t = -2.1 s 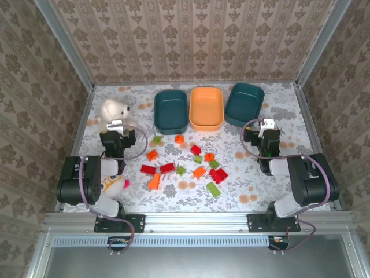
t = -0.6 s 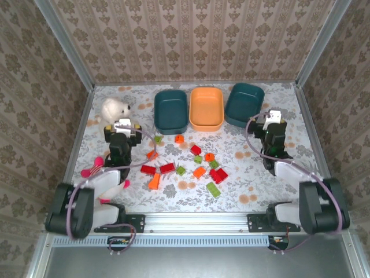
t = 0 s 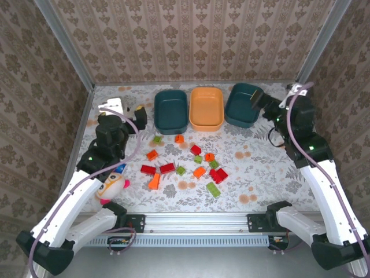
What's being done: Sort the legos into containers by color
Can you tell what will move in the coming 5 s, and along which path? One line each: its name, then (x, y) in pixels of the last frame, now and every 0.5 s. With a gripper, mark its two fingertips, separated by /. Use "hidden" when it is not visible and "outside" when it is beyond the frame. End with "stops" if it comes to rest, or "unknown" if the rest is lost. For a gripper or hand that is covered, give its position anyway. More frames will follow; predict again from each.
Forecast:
square red lego: (222, 174) (222, 174) (222, 174) (222, 174) (223, 168) (230, 142) (237, 115) (240, 106) (241, 107) stops
robot's left gripper: (114, 111)/(139, 108) (152, 145)/(172, 145) (160, 150)/(178, 152) (160, 150)/(178, 152) (160, 149)/(178, 151) (162, 146)/(180, 147) (169, 125)/(187, 122) (172, 114)/(190, 110) (160, 125)/(179, 120) (140, 151)/(160, 145) (142, 157)/(157, 146)
robot's right gripper: (257, 94)/(279, 103) (231, 159)/(246, 169) (221, 168)/(233, 180) (218, 169)/(229, 180) (218, 172)/(227, 181) (224, 146)/(232, 152) (237, 106)/(245, 111) (237, 106)/(245, 112) (233, 91)/(245, 99) (194, 140)/(208, 139) (184, 159)/(195, 152)

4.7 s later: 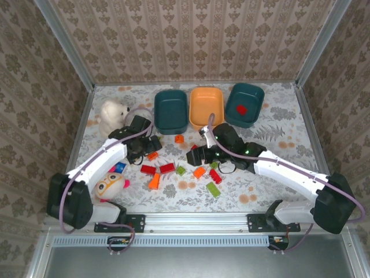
rectangular orange lego: (152, 155) (152, 155) (153, 155) (159, 135) (168, 116) (172, 112) stops
robot's left gripper: (138, 157)/(156, 147) (143, 157)/(158, 147) (147, 158)/(157, 152) (151, 144)/(159, 139) (164, 107)/(174, 104) (167, 113)/(177, 110) (166, 109)/(179, 104) (155, 133)/(172, 130) (148, 157)/(163, 154) (148, 157)/(163, 154) (148, 151)/(163, 147)
robot's right gripper: (187, 156)/(199, 152) (183, 158)/(195, 151) (182, 157)/(193, 150) (188, 148)/(202, 143) (199, 124)/(215, 124) (202, 122)/(218, 124) (208, 147)/(224, 145) (211, 187)/(226, 181) (210, 194)/(222, 188) (210, 192)/(217, 189) (202, 178)/(207, 175)

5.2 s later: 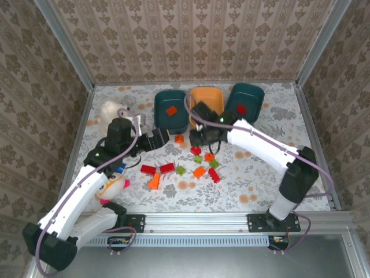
sloped orange lego: (154, 182) (154, 182) (154, 182) (154, 182) (154, 182) (156, 182) (157, 158) (167, 129) (180, 118) (182, 122) (182, 122)
robot's left gripper: (153, 139)/(168, 135) (153, 118)/(168, 109) (152, 120)/(166, 111) (145, 163)/(162, 159) (146, 182)/(161, 182) (151, 183)/(160, 183) (153, 172)/(158, 172) (166, 119)/(171, 118) (178, 120)/(184, 119) (173, 117)/(187, 115) (165, 151)/(179, 150)
robot's right gripper: (195, 142)/(200, 141) (200, 111)/(204, 111) (198, 112)/(208, 113) (177, 123)/(187, 121) (183, 177)/(190, 169) (189, 182)/(196, 174) (189, 173)/(197, 165) (192, 125)/(206, 122) (198, 119)/(212, 119) (206, 134)/(220, 133) (211, 173)/(224, 169)

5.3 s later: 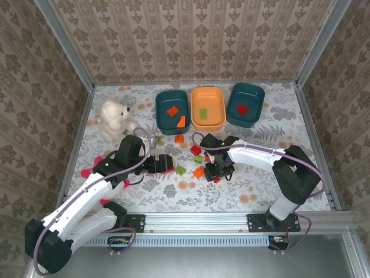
long red lego: (215, 175) (226, 143) (235, 116) (235, 113) stops
robot's left gripper: (159, 163)/(172, 162) (161, 162)/(175, 161) (178, 125)/(192, 121) (182, 113)/(196, 109) (168, 129)/(182, 125) (150, 156)/(165, 153) (150, 146)/(165, 146) (150, 140)/(163, 141) (154, 141)/(161, 142) (156, 140)/(162, 141) (198, 114)/(203, 115)
robot's right gripper: (211, 178)/(221, 175) (214, 169)/(218, 168) (233, 112)/(237, 113) (230, 115)/(237, 116) (224, 99)/(236, 100) (201, 150)/(212, 146) (199, 159)/(209, 154) (199, 156)/(210, 152) (198, 154)/(209, 150) (204, 143)/(217, 140) (222, 122)/(237, 123)

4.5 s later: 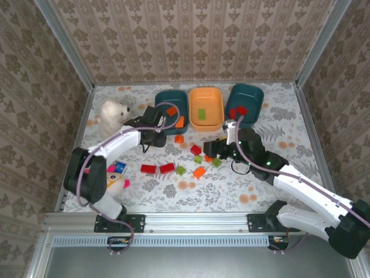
small red lego: (196, 150) (196, 150) (196, 150) (196, 150) hidden hidden hidden hidden (245, 116) stops
robot's left gripper: (156, 140)/(161, 141) (197, 114)/(202, 115) (208, 124)/(215, 124) (198, 118)/(209, 117) (153, 155)/(167, 148) (146, 166)/(156, 157) (146, 167)/(157, 157) (155, 155)/(168, 146) (182, 130)/(196, 124) (185, 125)/(198, 121) (174, 137)/(189, 134)
robot's right gripper: (204, 144)/(216, 140) (222, 122)/(237, 123) (228, 121)/(243, 124) (217, 131)/(232, 129) (188, 151)/(201, 143) (189, 155)/(202, 146) (194, 152)/(200, 147) (210, 124)/(216, 122) (244, 113)/(249, 114) (241, 115)/(252, 117) (219, 103)/(231, 105)

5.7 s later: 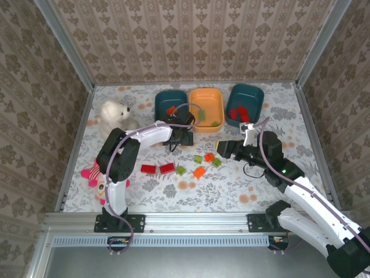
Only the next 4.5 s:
robot's left gripper: (170, 141)/(187, 141) (176, 139)/(185, 140) (175, 139)/(183, 140) (166, 117)/(173, 117) (164, 126)/(172, 126) (162, 122)/(176, 122) (160, 135)/(178, 134) (160, 156)/(177, 155) (161, 155)/(178, 154) (163, 153)/(179, 152)
robot's right gripper: (216, 143)/(226, 143) (216, 145)/(226, 145) (216, 143)/(226, 143) (209, 129)/(220, 130) (204, 125)/(215, 127) (205, 123)/(216, 125) (212, 147)/(225, 145) (212, 169)/(227, 166) (213, 164)/(225, 160) (218, 161)/(224, 159)

